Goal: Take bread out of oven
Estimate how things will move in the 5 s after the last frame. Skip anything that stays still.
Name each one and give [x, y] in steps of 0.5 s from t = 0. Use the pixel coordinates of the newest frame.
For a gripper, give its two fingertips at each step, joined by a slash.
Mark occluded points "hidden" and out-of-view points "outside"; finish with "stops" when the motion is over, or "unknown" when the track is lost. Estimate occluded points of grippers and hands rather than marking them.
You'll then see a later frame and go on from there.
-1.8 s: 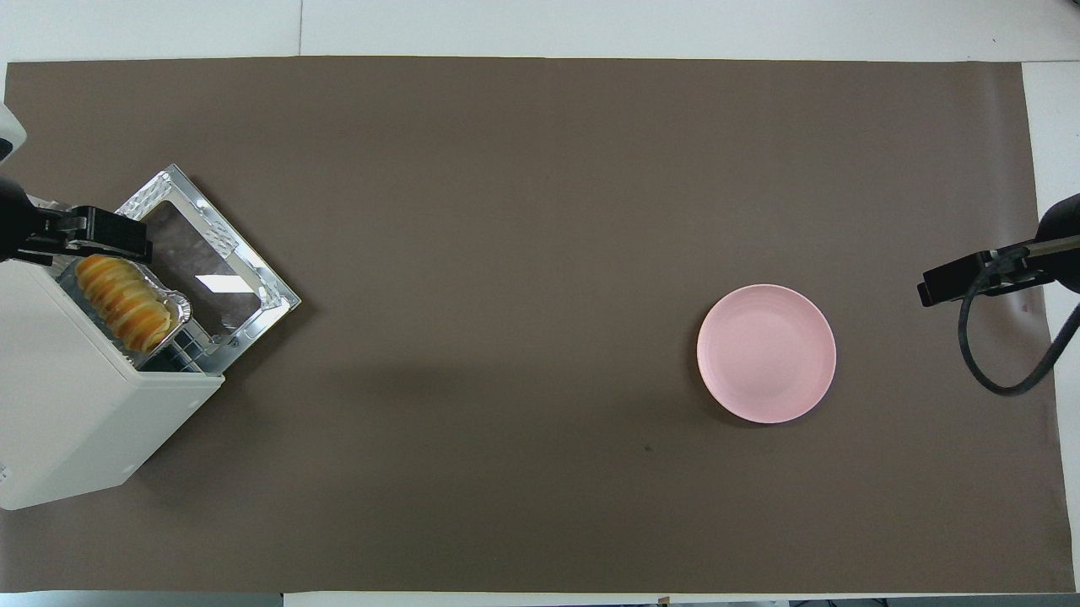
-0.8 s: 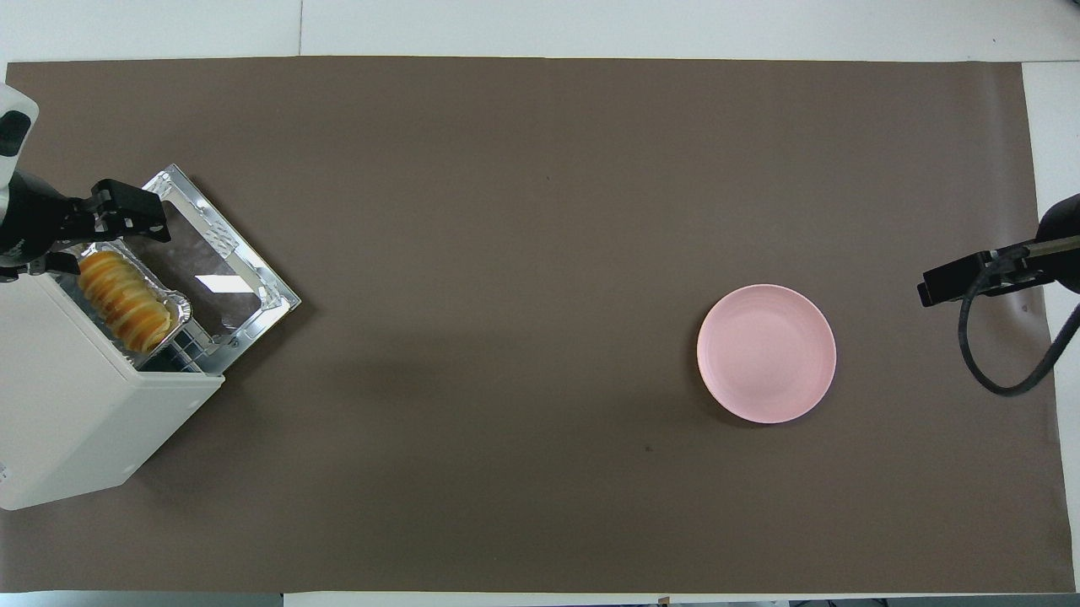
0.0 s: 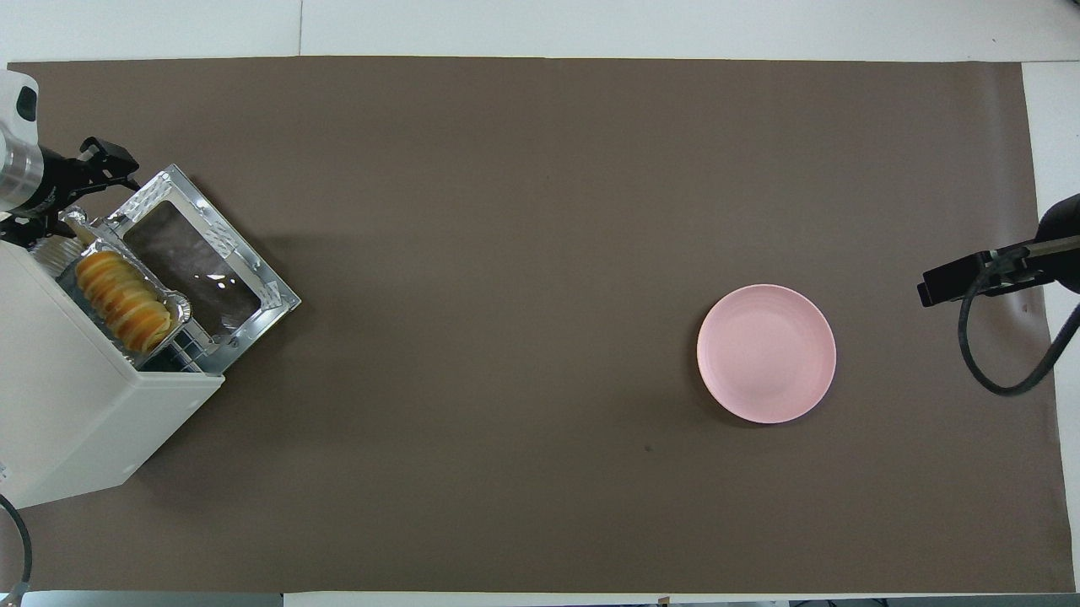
golden ridged bread: [123, 302] [123, 302] [123, 302] [137, 294] [179, 268] hidden hidden [526, 297] stops
aluminium foil tray: [116, 292] [116, 292] [116, 292] [129, 285] [190, 263] [405, 264] [516, 270] [521, 278] stops
robot's left gripper: [125, 183]/[66, 227] [158, 202]/[107, 250] [174, 221]/[128, 268] [165, 247]/[153, 258] [224, 216]/[223, 216] [475, 239]/[474, 239] [559, 274]/[558, 274] [558, 277]/[557, 277] [569, 269]/[538, 272] [440, 184]/[371, 201] [219, 229]/[128, 236]
robot's right gripper: [1018, 278]/[927, 294] [1018, 278]/[927, 294] [1018, 278]/[927, 294] [1018, 278]/[927, 294] [1018, 278]/[927, 294] [1018, 278]/[927, 294] [1018, 278]/[927, 294] [1018, 278]/[927, 294] [1018, 278]/[927, 294] [995, 272]/[906, 290] [800, 259]/[722, 270]

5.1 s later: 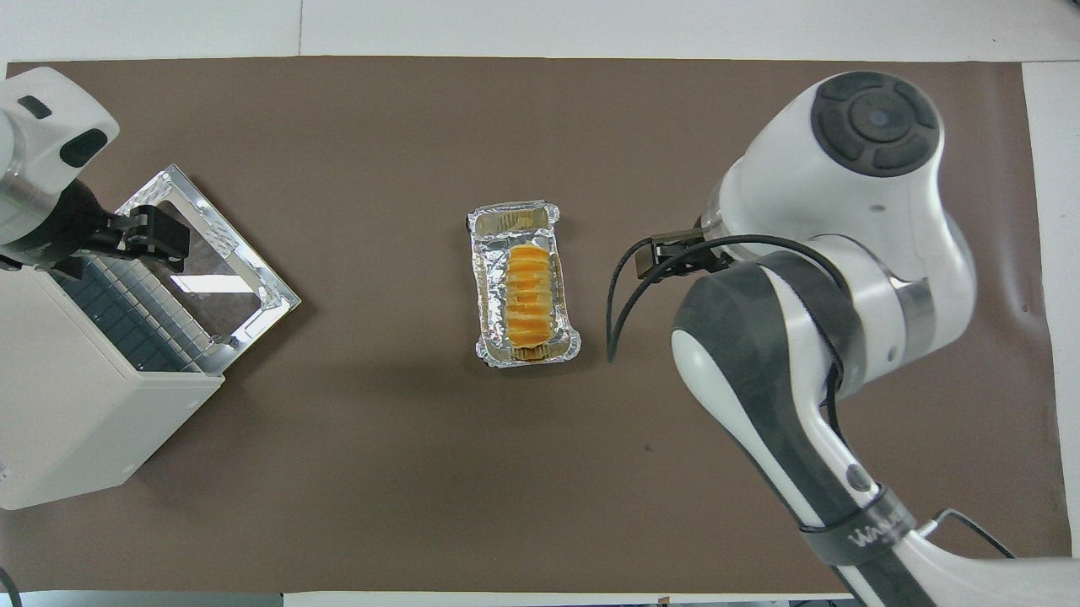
golden ridged bread: [528, 302] [528, 302] [528, 302] [528, 302] [528, 295] [609, 254] [695, 211] [758, 194] [751, 201] stops
aluminium foil tray: [523, 283] [523, 283] [523, 283] [523, 283] [522, 278] [604, 237] [691, 192] [755, 177] [749, 185] stops
robot's left gripper: [176, 258]/[81, 265] [152, 310]/[54, 315] [152, 311]/[56, 314] [158, 318]/[60, 318] [149, 322]/[51, 324] stops
robot's right gripper: [737, 265]/[662, 273] [622, 265]/[556, 267] [601, 257]/[542, 259] [583, 258]/[548, 259] [562, 254]/[561, 255] [593, 228]/[592, 228] [724, 168]/[723, 168] [786, 150]/[785, 150] [792, 157]/[769, 163] [788, 156]/[737, 169] [766, 170]/[721, 182]

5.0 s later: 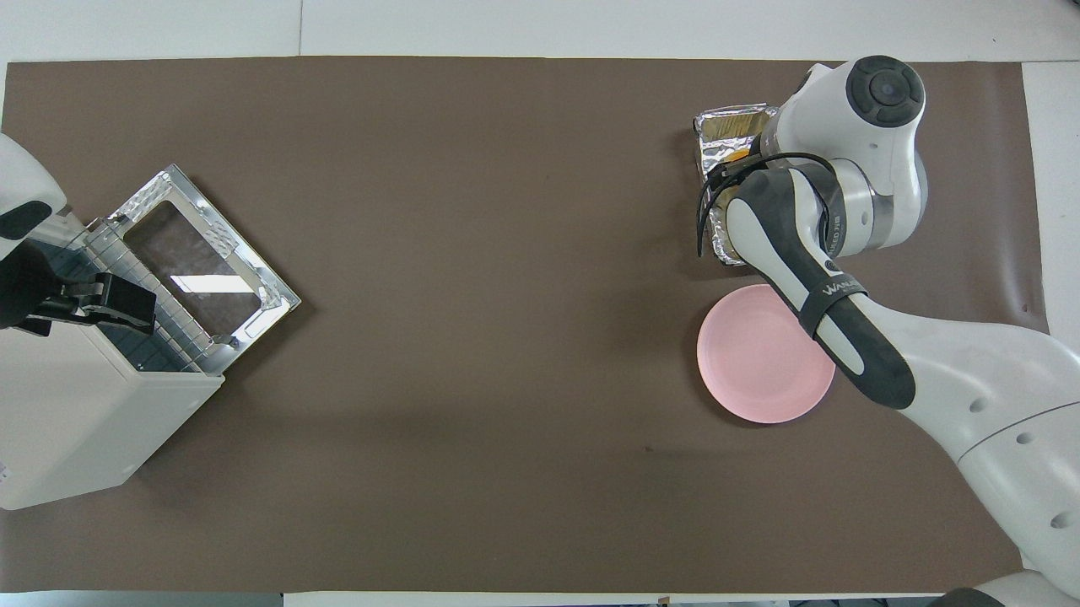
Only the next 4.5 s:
golden ridged bread: [751, 201] [748, 202] [775, 229] [793, 302] [781, 381] [764, 382] [762, 374] stops
robot's right gripper: [766, 169]/[721, 182] [751, 177]/[737, 181] [769, 193]/[764, 194] [796, 276]/[790, 278] [783, 363]/[778, 364] [758, 357]/[753, 359] [778, 344]/[744, 354] [858, 308]/[790, 331] [1000, 304]/[914, 328] [1002, 283]/[915, 304]

